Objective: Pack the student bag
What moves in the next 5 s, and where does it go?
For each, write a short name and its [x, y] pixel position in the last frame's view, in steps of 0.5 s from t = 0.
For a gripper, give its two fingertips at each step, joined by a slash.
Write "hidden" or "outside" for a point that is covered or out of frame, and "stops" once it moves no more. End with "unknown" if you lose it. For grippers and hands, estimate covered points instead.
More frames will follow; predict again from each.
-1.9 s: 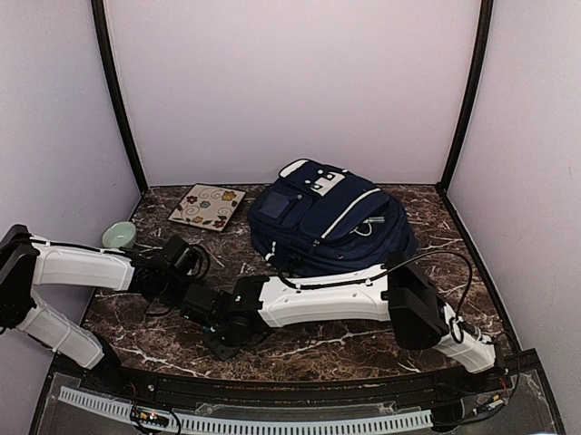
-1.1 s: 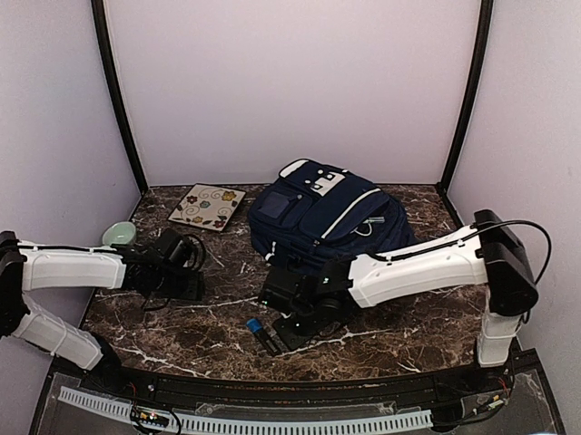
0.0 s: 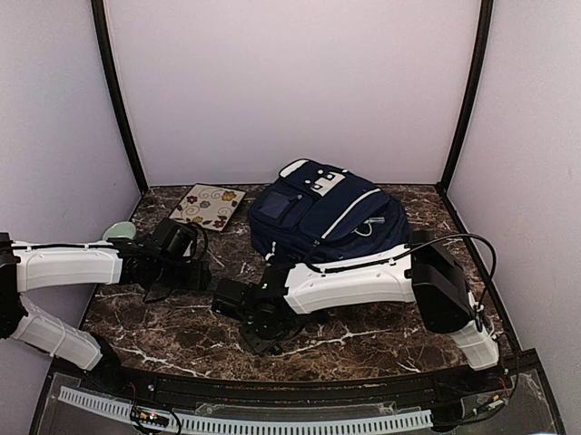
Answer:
black marker with blue cap: [264, 339] [274, 297] [394, 221] [381, 226] hidden hidden [348, 216] hidden hidden hidden hidden
robot's left gripper: [189, 276]/[211, 277] [205, 262]/[225, 266] [318, 214]/[341, 237] [342, 219]/[346, 224] [342, 210]/[343, 212] [331, 206]/[333, 207] [332, 210]/[334, 212] [324, 213]/[344, 227] [251, 202]/[281, 203] [228, 221]/[256, 215] [243, 220]/[265, 214]
robot's right gripper: [262, 341]/[270, 335] [272, 301]/[280, 296] [390, 218]/[397, 221] [368, 231]/[372, 236] [345, 203]/[349, 208] [350, 194]/[364, 203] [361, 213]/[368, 217] [363, 211]/[369, 214] [341, 231]/[353, 234] [306, 251]/[319, 255] [307, 242]/[315, 244]

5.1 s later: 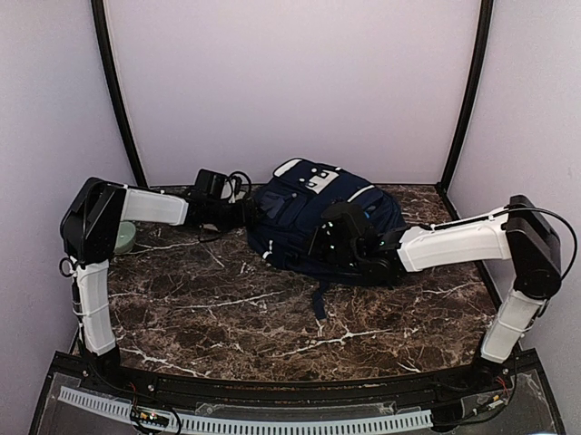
navy blue backpack: [327, 222] [327, 222] [327, 222] [326, 223] [326, 223] [326, 224] [326, 224] [328, 229] [331, 241] [328, 247] [327, 248]
robot's left gripper: [245, 222]/[266, 216] [255, 217]/[256, 216] [252, 216]/[254, 216] [250, 217]/[251, 217] [237, 215]/[252, 216] [322, 232]/[328, 263] [343, 237]/[345, 252] [336, 245]/[336, 248] [305, 255]/[305, 259] [305, 221]/[313, 254] [349, 236]/[357, 259]
robot's right gripper: [306, 240]/[314, 243] [309, 238]/[315, 240] [320, 243]/[323, 244] [353, 255]/[354, 255] [365, 255]/[366, 255] [358, 259]/[359, 259] [358, 258]/[359, 258] [380, 240]/[381, 240] [396, 230]/[397, 230] [384, 242]/[385, 242] [381, 243]/[382, 243]

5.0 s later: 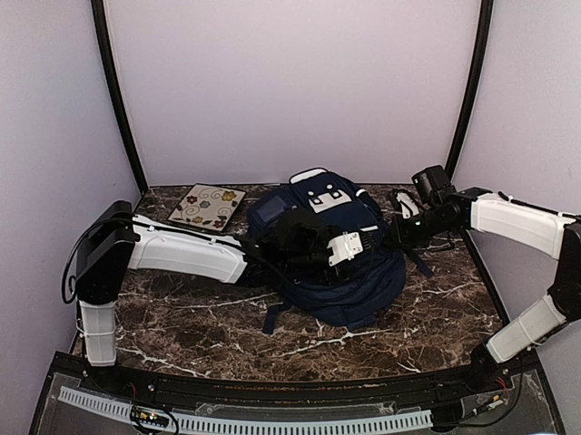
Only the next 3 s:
navy blue backpack: [328, 247] [324, 251] [315, 259] [308, 259] [304, 260] stops
robot's left gripper: [348, 237]/[356, 266] [343, 249]/[343, 252] [311, 264]/[312, 267] [307, 262]/[307, 265] [302, 264]/[303, 271] [250, 194]/[275, 225] [139, 225]/[172, 225]
robot's right gripper: [382, 243]/[382, 243] [384, 236]/[385, 236] [363, 242]/[363, 241] [353, 236]/[353, 236] [356, 226]/[366, 226] [424, 204]/[444, 218] [456, 218]/[480, 235]

